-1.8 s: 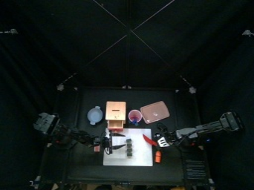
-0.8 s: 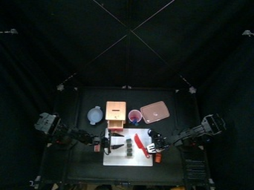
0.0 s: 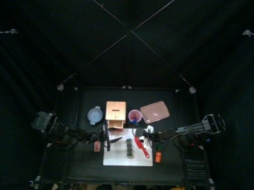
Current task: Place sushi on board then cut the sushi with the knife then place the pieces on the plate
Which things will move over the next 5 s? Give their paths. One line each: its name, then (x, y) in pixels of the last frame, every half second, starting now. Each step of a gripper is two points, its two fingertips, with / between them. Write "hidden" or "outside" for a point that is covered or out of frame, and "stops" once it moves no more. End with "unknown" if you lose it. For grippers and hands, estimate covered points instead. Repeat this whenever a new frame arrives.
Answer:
dark green sushi piece: (129, 141) (129, 141) (129, 141) (136, 137) (143, 133) (150, 129) (153, 118) (149, 114) (147, 114) stops
robot's left gripper: (119, 129)/(120, 138) (117, 125)/(118, 134) (115, 124)/(117, 134) (114, 124)/(116, 133) stops
robot's right gripper: (141, 141)/(143, 134) (134, 143)/(135, 135) (132, 143)/(132, 136) (131, 144)/(132, 137) (133, 143)/(133, 138) (149, 133)/(152, 129) (156, 120)/(160, 117) (150, 116)/(154, 114) (149, 116)/(152, 114) (148, 116)/(153, 113) (147, 126)/(151, 121)

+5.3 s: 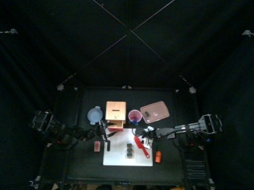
dark green sushi piece: (129, 146) (129, 146) (129, 146) (129, 146) (129, 146) (132, 143) (146, 130) (155, 114) (151, 112) stops
robot's right gripper: (144, 142)/(146, 135) (133, 146)/(134, 138) (132, 148)/(133, 140) (131, 149)/(132, 142) (132, 149)/(132, 141) (132, 147)/(133, 142) (149, 134)/(152, 129) (158, 116)/(161, 114) (153, 114)/(156, 112) (151, 115)/(157, 111) (154, 116)/(160, 112)

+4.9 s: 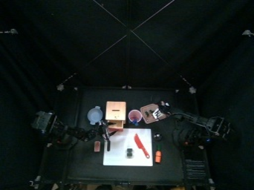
dark green sushi piece: (129, 150) (129, 150) (129, 150) (129, 150) (129, 150) (129, 150) (133, 147) (147, 129) (156, 114) stops
robot's right gripper: (154, 115)/(160, 111) (151, 127)/(151, 127) (141, 145)/(142, 139) (134, 151)/(135, 142) (132, 153)/(133, 144) (132, 154)/(133, 144) (134, 151)/(134, 146) (151, 132)/(154, 128) (159, 115)/(163, 113) (157, 115)/(162, 111) (158, 116)/(164, 111)

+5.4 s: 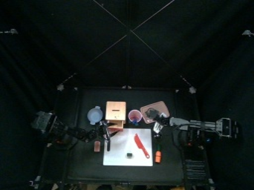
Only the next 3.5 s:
dark green sushi piece: (129, 155) (129, 155) (129, 155) (132, 151) (143, 135) (149, 126) (155, 116) (159, 111)
robot's right gripper: (153, 126)/(157, 119) (138, 154)/(139, 144) (132, 160)/(133, 150) (132, 157)/(133, 152) (148, 135)/(149, 131) (165, 117)/(168, 115) (164, 112)/(168, 109) (163, 112)/(170, 108)

